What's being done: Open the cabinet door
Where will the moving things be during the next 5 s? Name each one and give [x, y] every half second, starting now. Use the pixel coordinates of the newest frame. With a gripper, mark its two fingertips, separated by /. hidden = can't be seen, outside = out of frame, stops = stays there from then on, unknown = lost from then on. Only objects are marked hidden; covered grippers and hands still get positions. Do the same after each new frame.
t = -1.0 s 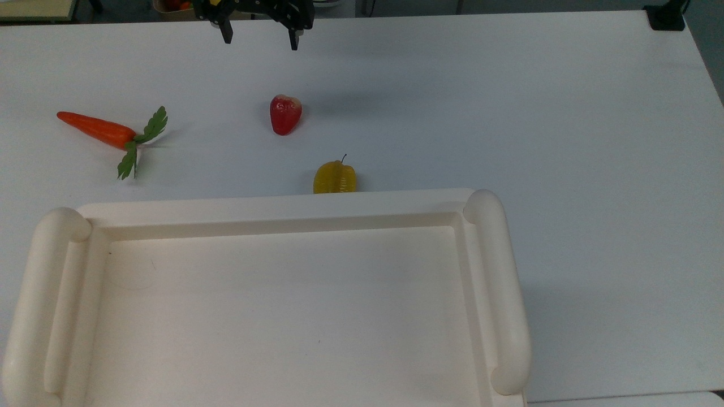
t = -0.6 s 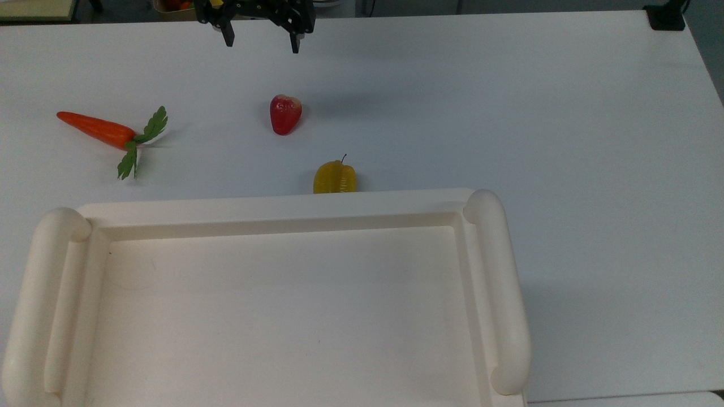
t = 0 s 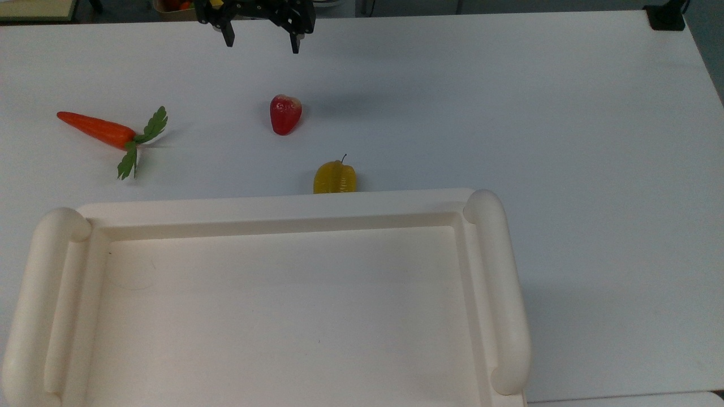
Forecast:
gripper: [238, 45]/[297, 51] [241, 46]/[301, 51] [234, 68]/[296, 69] [245, 92]/[313, 91] [290, 142]/[360, 138] [358, 197]/[424, 190] [381, 224]/[440, 217] [387, 232]/[432, 227] [400, 235]/[412, 234] [399, 231]/[411, 230] [389, 192]/[401, 190]

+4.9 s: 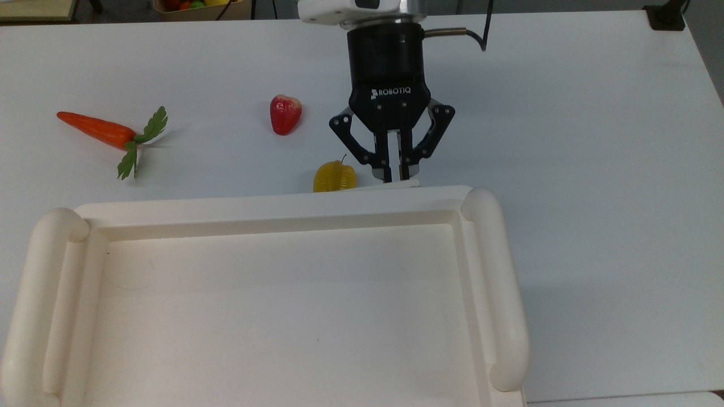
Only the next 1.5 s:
white cabinet door: [291, 231] [265, 190] [220, 158] [191, 149]
gripper: [393, 202]/[404, 201] [326, 111]/[348, 110] [243, 55]/[307, 62] [219, 38]/[280, 49]

